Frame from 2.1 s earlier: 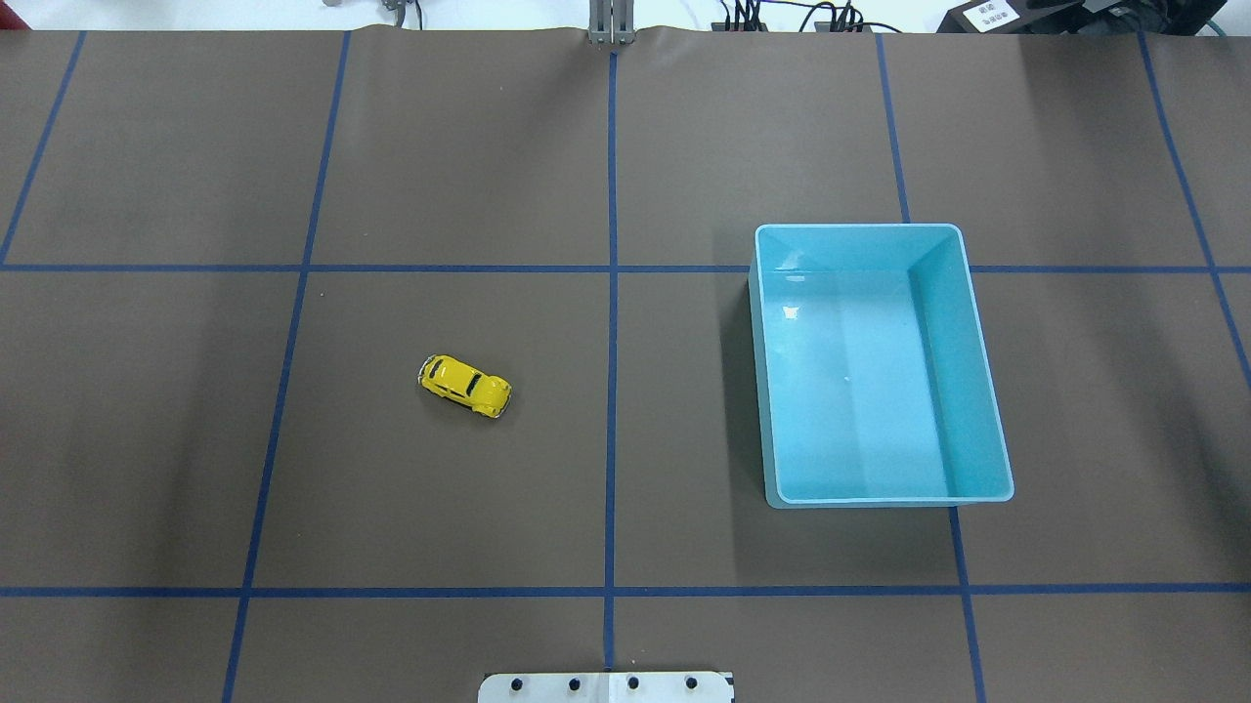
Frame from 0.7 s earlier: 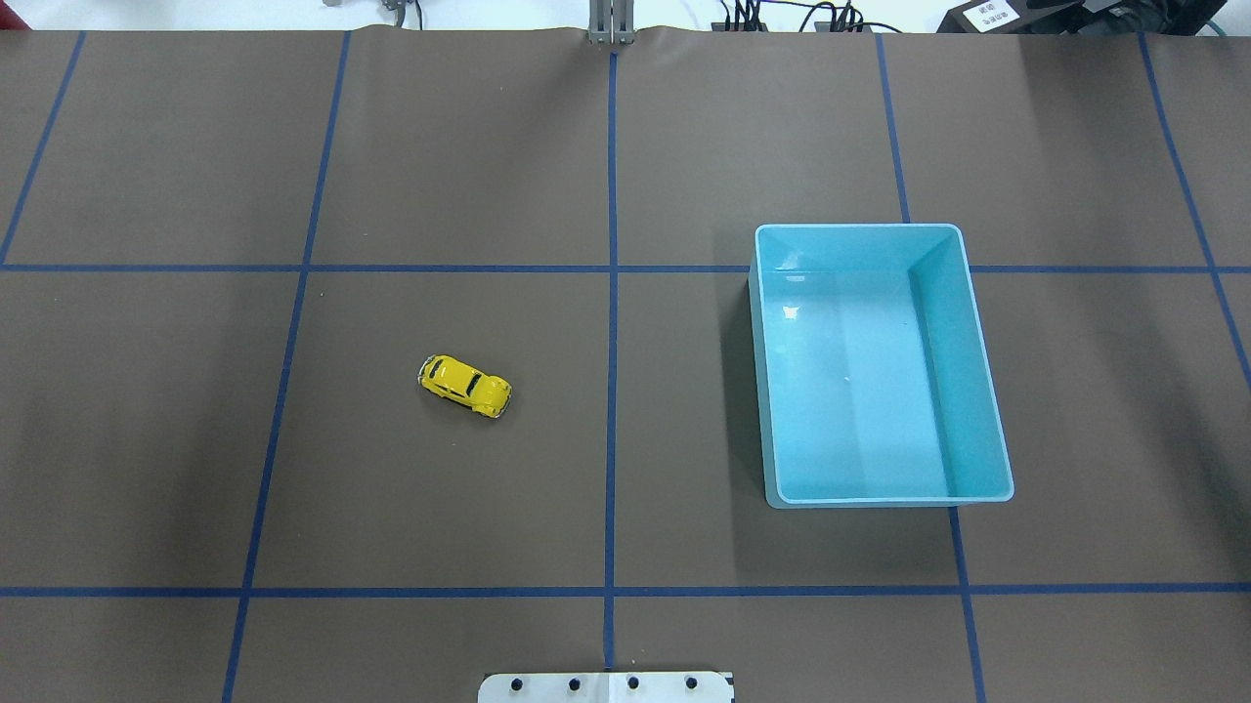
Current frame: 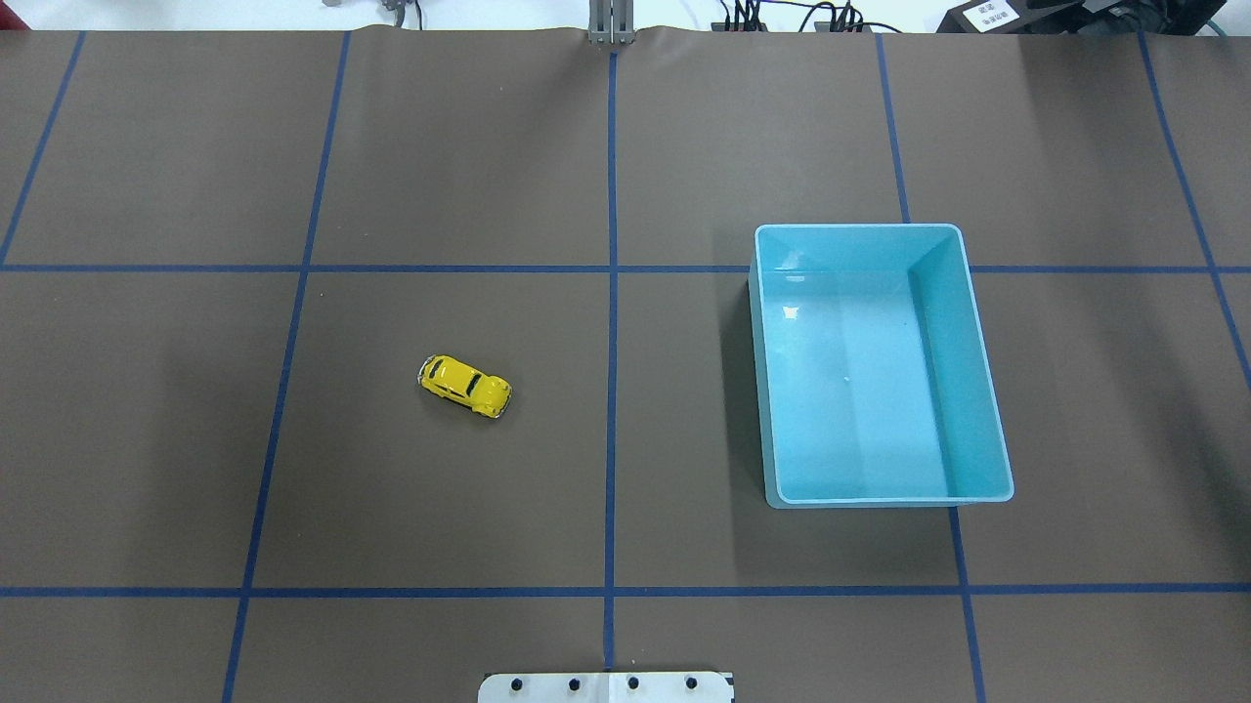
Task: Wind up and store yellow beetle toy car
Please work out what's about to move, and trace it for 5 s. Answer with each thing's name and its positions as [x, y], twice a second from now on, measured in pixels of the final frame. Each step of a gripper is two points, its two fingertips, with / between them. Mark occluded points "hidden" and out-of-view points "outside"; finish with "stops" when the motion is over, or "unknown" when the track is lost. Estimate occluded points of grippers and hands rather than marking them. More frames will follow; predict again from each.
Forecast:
robot's left gripper: outside [82, 185]/[139, 227] [265, 219]/[306, 279] [378, 326]/[405, 397] [430, 325]/[426, 405] [484, 347]/[461, 422] [488, 367]/[462, 433] [499, 351]/[473, 414] [503, 355]/[480, 413] [497, 362]/[477, 411] [505, 369]/[491, 405]

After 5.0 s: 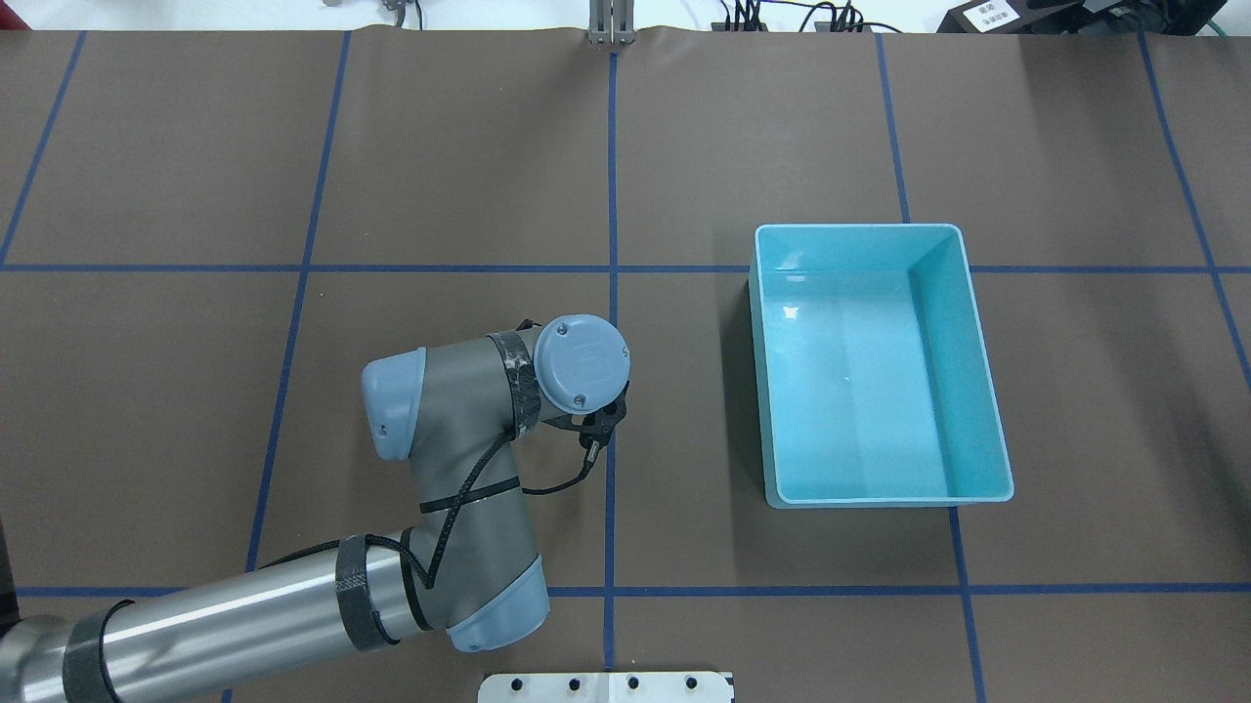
yellow beetle toy car: hidden hidden [368, 299] [337, 306] [311, 313] [316, 316] [320, 323] [316, 326] [302, 329] [282, 334] [263, 338]
robot's left gripper: [505, 369]/[491, 405] [478, 312]/[467, 351] [388, 279]/[384, 318] [345, 284]/[337, 321] [333, 296]/[328, 333] [339, 299]/[334, 336] [344, 304]/[338, 340] [342, 306]/[336, 342] [332, 312]/[325, 347] [311, 316]/[305, 351] [292, 320]/[285, 355]

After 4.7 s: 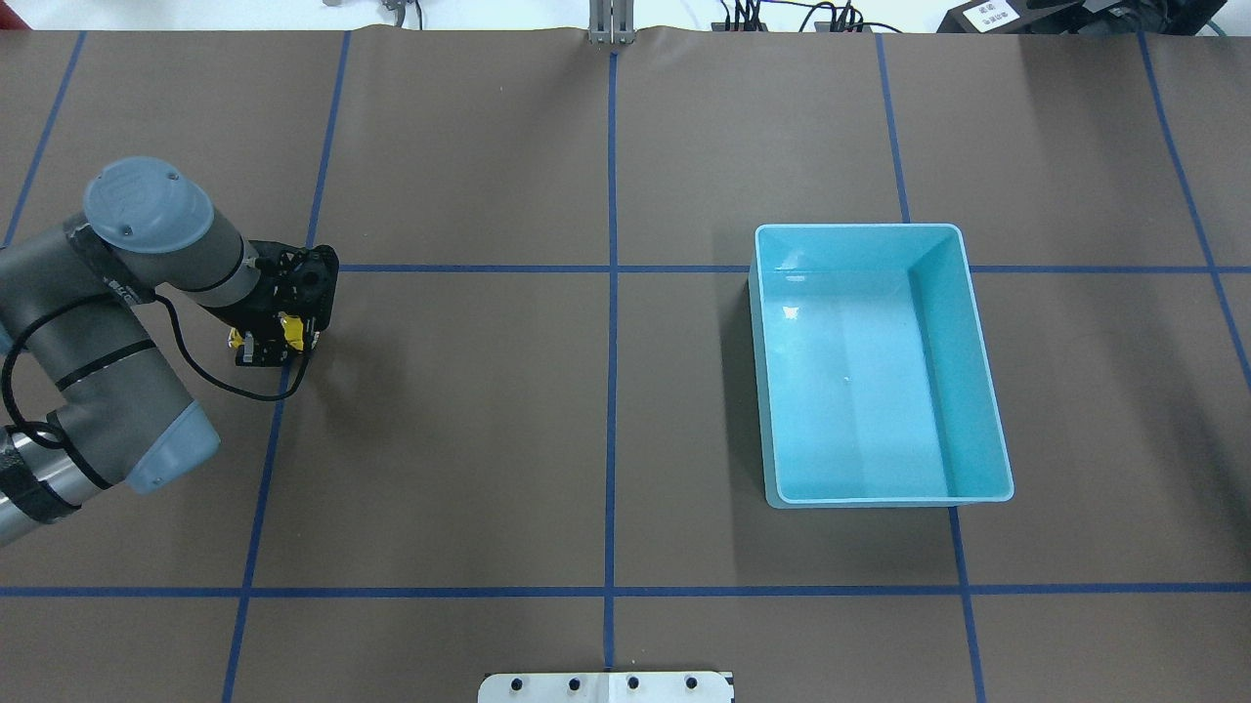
yellow beetle toy car: [272, 336] [256, 340] [243, 343] [231, 345] [220, 348] [209, 350] [195, 354] [184, 358] [191, 360] [239, 364] [340, 376]
robot's left gripper: [302, 317]/[296, 353] [285, 320]/[278, 355] [271, 323]/[264, 358] [261, 325]/[253, 360] [250, 331]/[241, 366] [238, 331]/[230, 367] [224, 336]/[215, 372] [211, 341]/[201, 377] [208, 342]/[198, 378] [207, 327]/[189, 388] [203, 320]/[184, 386]

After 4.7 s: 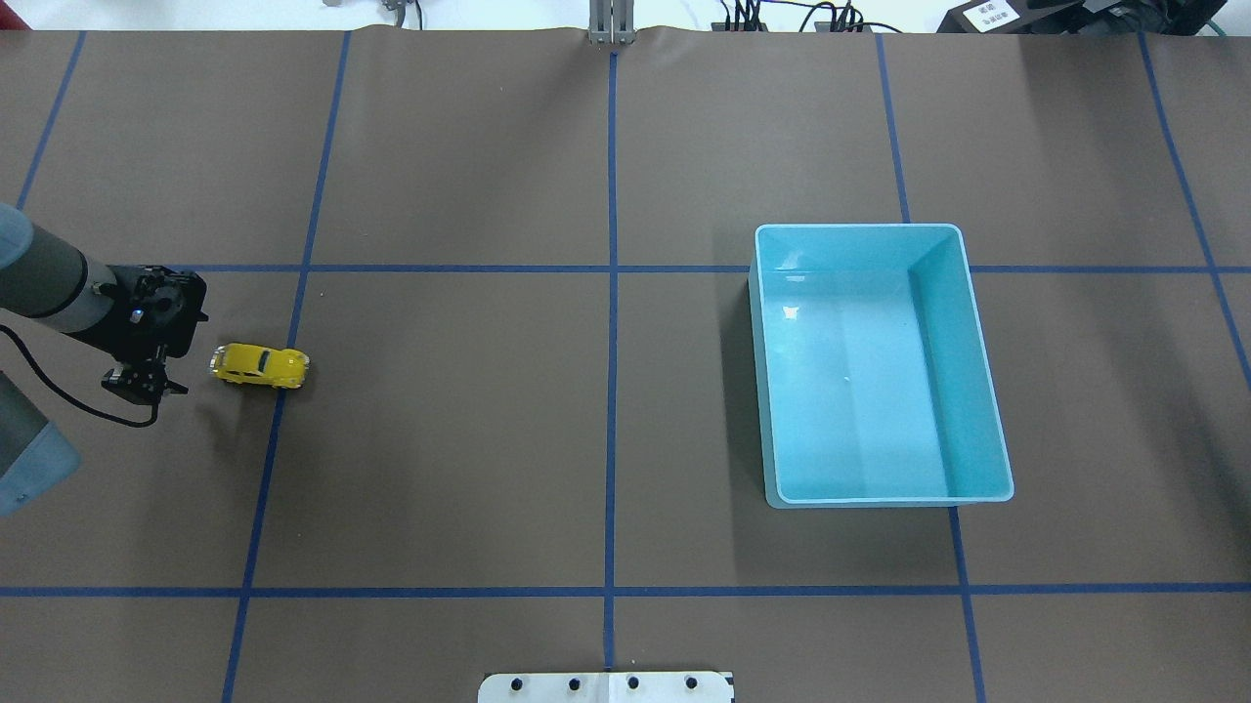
yellow beetle toy car: [260, 365] [401, 384] [543, 404] [685, 423] stops
robot's left gripper: [206, 324]/[187, 389] [185, 304]/[169, 370] [95, 247]/[121, 307] outside/[35, 255] outside outside outside outside outside outside outside
robot's right gripper: outside outside outside [1222, 193]/outside [1029, 196]/[1111, 175] [816, 271]/[882, 222] [723, 389]/[754, 311] [692, 434]/[704, 356] [698, 467]/[705, 392] [692, 461]/[698, 389] [690, 457]/[696, 386]

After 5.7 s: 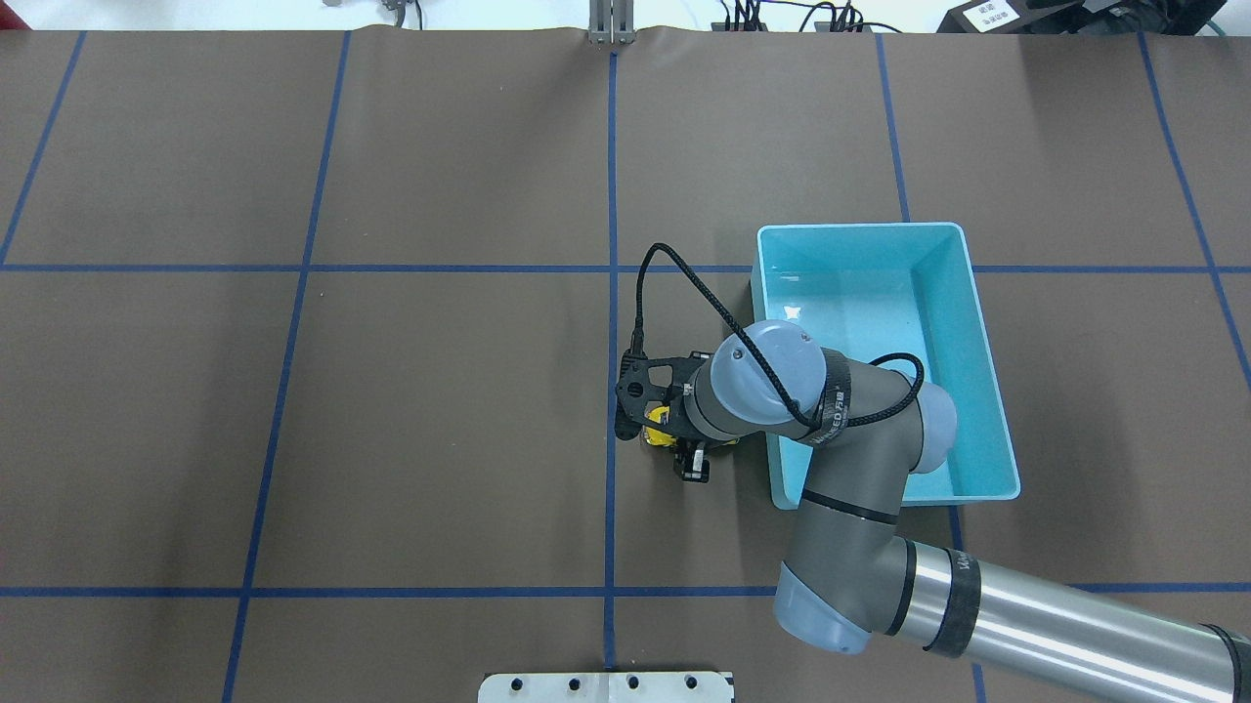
yellow beetle toy car: [692, 426] [651, 416] [743, 323] [845, 296] [871, 333] [866, 362] [865, 380] [862, 391] [858, 400] stops
robot's right gripper: [676, 453]/[680, 407] [636, 442]/[639, 401] [679, 330]/[683, 286] [852, 330]/[848, 284] [863, 363]/[856, 323] [859, 389]/[852, 351] [856, 409]/[850, 372] [855, 416]/[847, 366] [866, 400]/[858, 327] [951, 236]/[996, 178] [1194, 181]/outside

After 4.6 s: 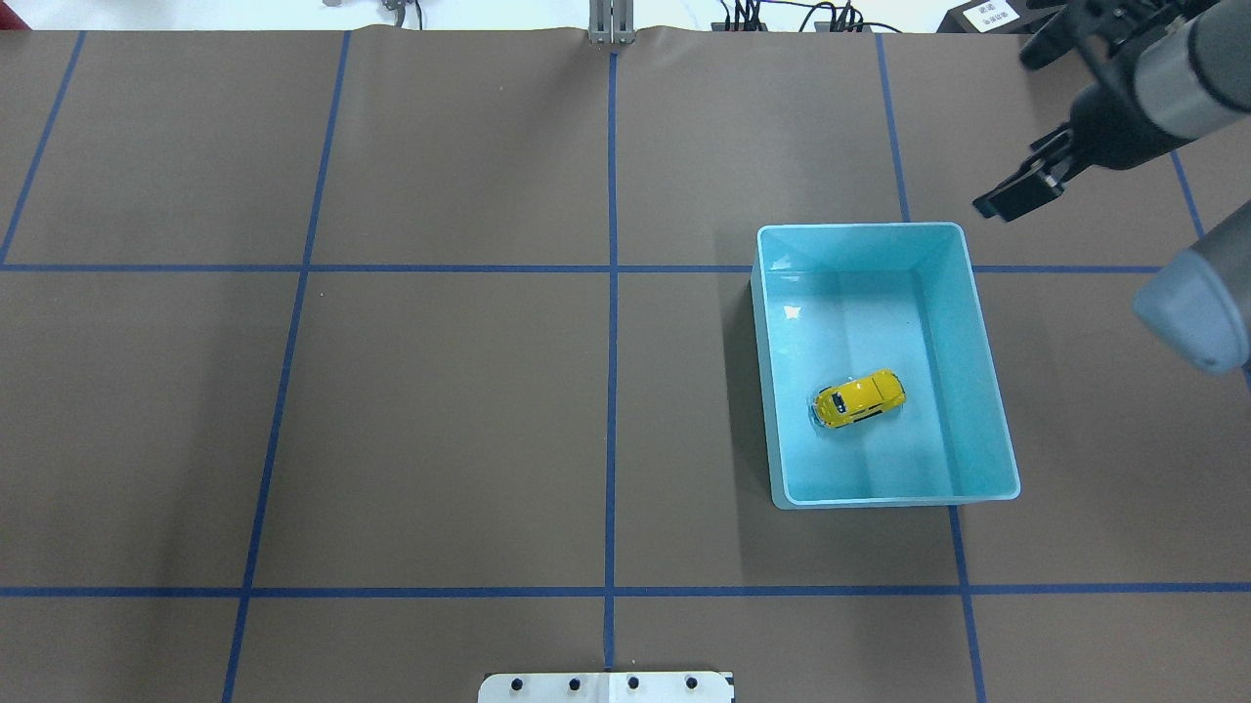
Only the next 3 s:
robot's right gripper: [987, 209]/[1041, 157] [1227, 193]/outside outside outside stops

